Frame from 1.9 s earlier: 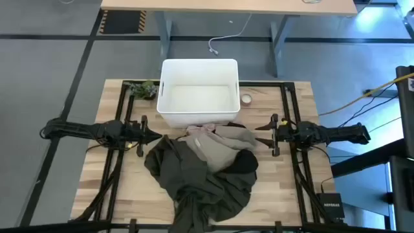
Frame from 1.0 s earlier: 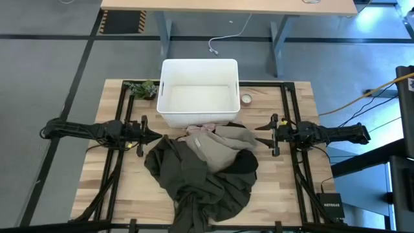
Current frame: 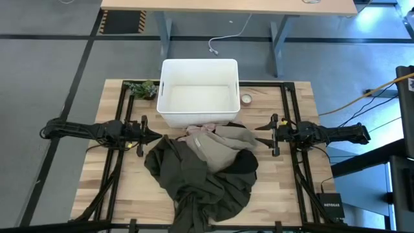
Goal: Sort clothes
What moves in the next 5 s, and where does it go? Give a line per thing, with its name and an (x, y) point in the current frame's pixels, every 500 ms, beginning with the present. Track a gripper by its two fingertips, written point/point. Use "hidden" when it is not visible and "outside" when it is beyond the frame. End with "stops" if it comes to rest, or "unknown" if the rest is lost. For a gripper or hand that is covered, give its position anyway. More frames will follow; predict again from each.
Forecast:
robot's left gripper: (162, 137)/(162, 137) (162, 137)/(162, 137) (162, 137)/(162, 137) (162, 137)/(162, 137) (162, 137)/(162, 137) (160, 132)/(160, 132) (160, 120)/(160, 120) (186, 123)/(186, 123) (197, 154)/(197, 154) (196, 155)/(195, 161) (190, 149)/(188, 163)

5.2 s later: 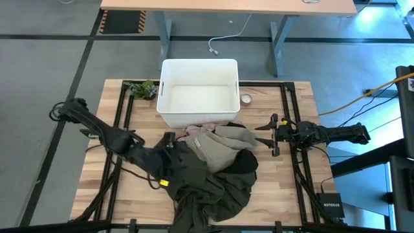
dark olive garment: (199, 185) (199, 185) (199, 185) (200, 185) (203, 186) (206, 187) (208, 187) (208, 188) (204, 188) (201, 189) (200, 191)
robot's left gripper: (188, 153)/(186, 166) (185, 163)/(184, 174) (188, 162)/(187, 173) (189, 163)/(189, 171) (192, 169)/(192, 169) (195, 165)/(194, 166) (197, 153)/(197, 153) (194, 153)/(195, 158) (186, 155)/(186, 166) (184, 153)/(184, 163) (187, 163)/(186, 172)

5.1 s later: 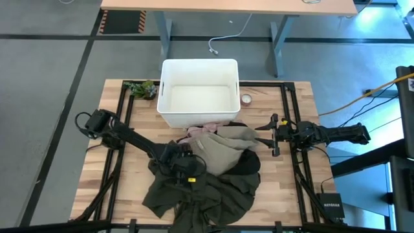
dark olive garment: (200, 192) (203, 191) (205, 190) (208, 184) (210, 177) (212, 170) (205, 128) (200, 104) (201, 116) (202, 122) (203, 126)
black garment with white tag: (241, 168) (244, 169) (247, 169) (250, 171) (252, 173) (254, 176) (254, 179) stops
grey-beige garment: (223, 152) (225, 152) (228, 153) (229, 153) (230, 154) (231, 155) (231, 157) stops
pink garment: (203, 134) (206, 135) (208, 135) (210, 136) (210, 136) (211, 137) (209, 140) stops
robot's left gripper: (186, 161)/(186, 171) (188, 163)/(187, 168) (196, 161)/(196, 162) (201, 166)/(201, 168) (204, 160)/(204, 161) (204, 128)/(204, 130) (177, 43)/(178, 45) (189, 42)/(190, 43) (188, 61)/(190, 63) (181, 59)/(188, 65) (189, 86)/(193, 96)

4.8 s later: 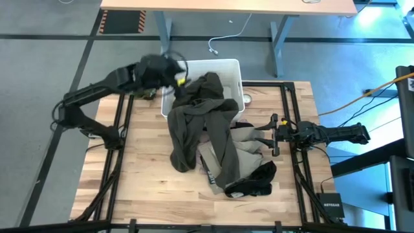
dark olive garment: (203, 126) (203, 126) (203, 126) (203, 126) (203, 126) (202, 122) (201, 117) (200, 111) (199, 110) (198, 112) (197, 114)
robot's left gripper: (184, 71)/(190, 79) (189, 102)/(192, 111) (184, 111)/(187, 120) stops
robot's right gripper: (255, 139)/(255, 129) (255, 139)/(255, 129) (257, 138)/(256, 130) (257, 131)/(255, 122) (235, 145)/(232, 135) (226, 147)/(225, 139) (222, 130)/(222, 130) (234, 68)/(234, 68) (227, 65)/(231, 60) (218, 126)/(215, 116) (206, 131)/(201, 126)

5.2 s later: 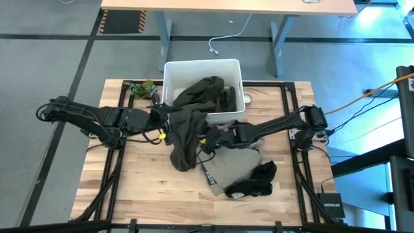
dark olive garment: (197, 115) (198, 114) (200, 100) (202, 91) (201, 96) stops
robot's left gripper: (182, 109)/(186, 119) (182, 109)/(186, 119) (180, 103)/(185, 113) (180, 103)/(185, 113) (180, 103)/(185, 113) (180, 105)/(184, 115) (180, 106)/(184, 115) (180, 106)/(184, 115) (180, 103)/(185, 112) stops
robot's right gripper: (201, 128)/(196, 124) (190, 123)/(189, 120) (200, 95)/(200, 94) (220, 55)/(221, 53) (221, 74)/(225, 67) (230, 80)/(234, 70) (239, 108)/(240, 98) (246, 154)/(244, 143) (255, 182)/(251, 171) (254, 186)/(250, 176) (255, 183)/(254, 180)

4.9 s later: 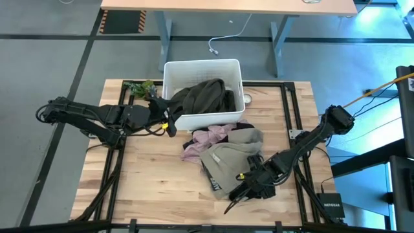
black garment with white tag: (253, 185) (252, 186) (241, 175) (215, 104) (218, 79) (218, 89) stops
robot's right gripper: (254, 183)/(252, 178) (254, 181)/(254, 181) (238, 155)/(238, 154) (224, 84)/(224, 83) (225, 60)/(226, 59) (216, 81)/(218, 78) (218, 70)/(223, 62) (218, 69)/(223, 61) (216, 67)/(221, 59) (214, 70)/(221, 59) (213, 72)/(220, 61)

